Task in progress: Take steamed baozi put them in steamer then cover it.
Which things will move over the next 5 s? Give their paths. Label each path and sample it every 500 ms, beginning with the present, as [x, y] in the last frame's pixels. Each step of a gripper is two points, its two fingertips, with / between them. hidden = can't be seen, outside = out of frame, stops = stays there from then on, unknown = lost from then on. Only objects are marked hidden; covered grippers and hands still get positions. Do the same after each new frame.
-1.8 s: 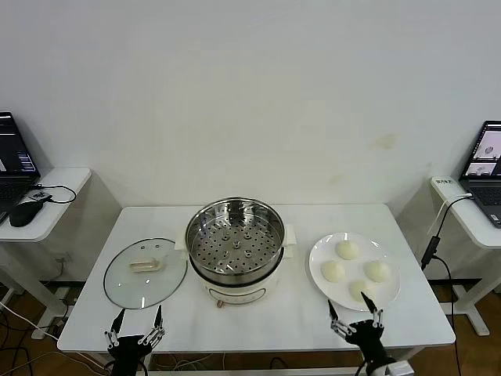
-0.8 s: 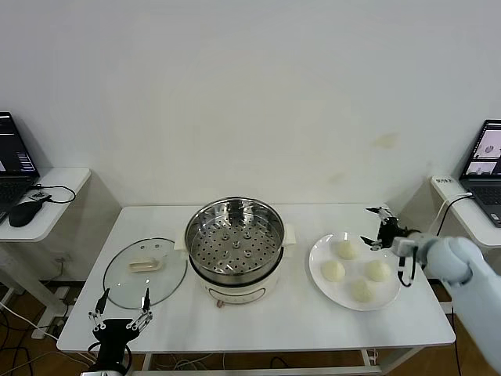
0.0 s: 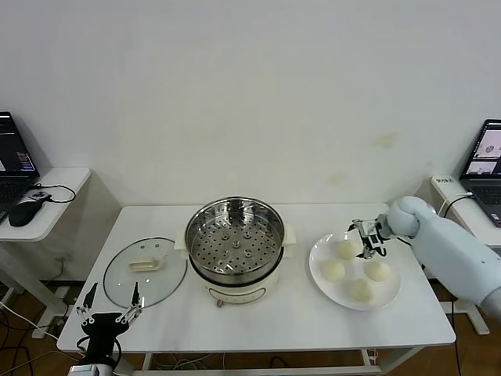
white baozi: [348, 249] [348, 249] [347, 248] [346, 233] [334, 201] [270, 183] [248, 203] [232, 218] stops
robot's left gripper: [95, 283]/[135, 283] [92, 284]/[132, 283] [91, 283]/[132, 282] [93, 281]/[134, 280] [96, 280]/[136, 279] [91, 280]/[131, 278] [89, 279]/[129, 277] [89, 279]/[129, 276] [91, 278]/[130, 275] [92, 274]/[132, 272] [93, 273]/[133, 272]
robot's right gripper: [349, 235]/[357, 259] [347, 239]/[354, 262] [346, 242]/[351, 259] [348, 235]/[353, 251] [325, 186]/[332, 205] [256, 180]/[268, 198] [228, 211]/[245, 222] [223, 215]/[241, 223] [222, 209]/[246, 221] [257, 185]/[274, 209] [319, 211]/[327, 240]

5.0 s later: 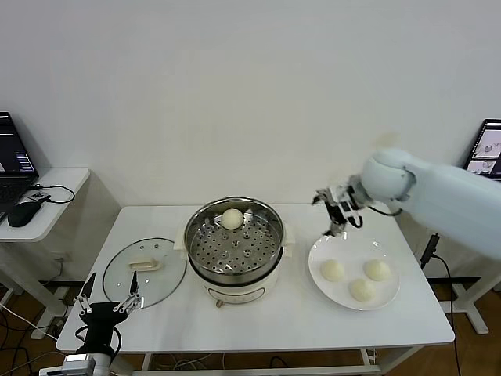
white baozi: [333, 270] [333, 270] [333, 270] [333, 267] [332, 249] [320, 227] [265, 204] [219, 227] [209, 239] stops
robot's left gripper: [93, 273]/[133, 272] [90, 275]/[130, 274] [89, 277]/[129, 275] [90, 279]/[129, 276] [90, 278]/[129, 275] [89, 273]/[130, 271] [84, 268]/[125, 265] [79, 266]/[121, 263] [80, 266]/[122, 264] [85, 265]/[127, 263] [90, 266]/[131, 265]
robot's right gripper: [319, 211]/[327, 240] [338, 240]/[345, 268] [334, 257]/[341, 281] [333, 264]/[339, 285] [335, 261]/[338, 275] [323, 212]/[326, 227] [258, 195]/[260, 215] [218, 223]/[218, 242] [213, 227]/[212, 252] [249, 204]/[253, 233] [327, 227]/[335, 257]

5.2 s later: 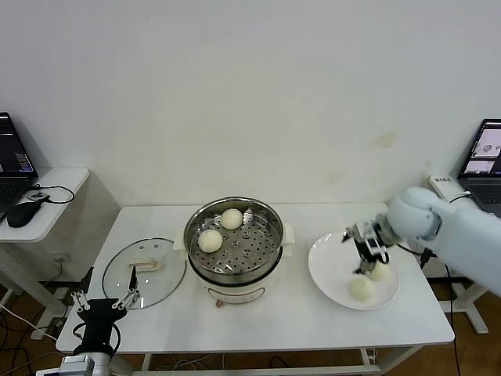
white baozi: [362, 290] [362, 290] [362, 289] [362, 281] [345, 247] [298, 206] [242, 231] [232, 252] [233, 258] stops
robot's right gripper: [345, 247]/[354, 276] [361, 274]/[371, 303] [361, 278]/[369, 304] [362, 280]/[367, 297] [355, 241]/[359, 259] [291, 195]/[296, 214] [234, 228]/[247, 244] [222, 250]/[240, 262] [223, 250]/[246, 262] [230, 226]/[255, 247] [298, 209]/[307, 239]

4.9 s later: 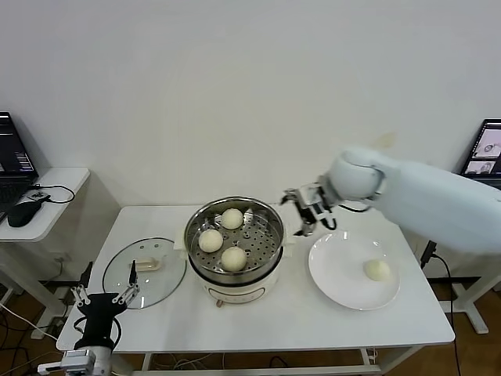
white baozi: [377, 270] [377, 270] [377, 270] [377, 270] [377, 268] [378, 259] [354, 221] [289, 206] [267, 215] [257, 228] [251, 236]
robot's right gripper: [281, 208]/[292, 237] [351, 234]/[357, 263] [377, 255]/[383, 282] [375, 256]/[379, 283] [375, 259]/[378, 281] [378, 255]/[381, 275] [361, 217]/[363, 238] [294, 192]/[295, 216] [256, 217]/[257, 239] [256, 225]/[256, 246] [257, 210]/[255, 237]

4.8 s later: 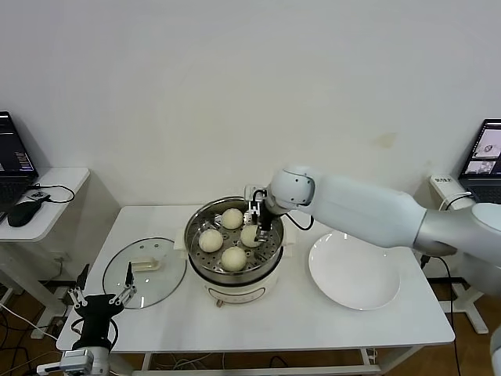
glass lid with cream handle: [145, 273] [145, 273] [145, 273] [145, 273] [145, 273] [145, 273] [145, 273] [145, 273] [143, 273] [140, 272] [129, 267]
robot's left gripper: [86, 265]/[127, 263] [86, 266]/[127, 264] [91, 270]/[130, 270] [102, 271]/[130, 285] [129, 272]/[140, 289] [131, 258]/[138, 276] [129, 249]/[135, 268] [133, 242]/[138, 261] [135, 235]/[140, 254] [134, 238]/[138, 252] [131, 243]/[132, 246]
robot's right gripper: [256, 218]/[256, 244] [262, 193]/[254, 220] [297, 181]/[274, 202] [380, 200]/[347, 209] [434, 234]/[396, 237] [449, 251]/[410, 252] [449, 263]/[409, 263] [449, 269]/[410, 269] [447, 273]/[408, 272] [442, 275]/[404, 275] [439, 272]/[401, 273]

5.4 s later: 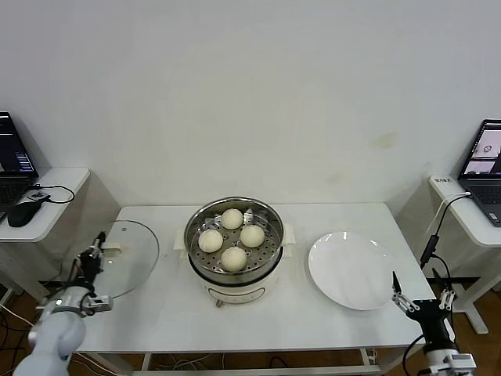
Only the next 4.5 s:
glass lid with cream handle: [111, 260] [112, 237] [160, 231] [202, 233] [232, 238] stops
robot's left gripper: [113, 236]/[114, 237] [94, 212]/[96, 214] [137, 200]/[138, 203] [185, 195]/[186, 198] [222, 200]/[222, 202] [227, 203]/[227, 205] [229, 203]/[229, 205] [225, 196]/[227, 207] [211, 197]/[221, 220] [196, 214]/[219, 237]
robot's right gripper: [437, 271]/[399, 272] [429, 271]/[392, 272] [423, 275]/[385, 279] [409, 279]/[373, 284] [403, 282]/[367, 288] [399, 285]/[363, 291] [396, 286]/[360, 293] [393, 288]/[358, 295] stops

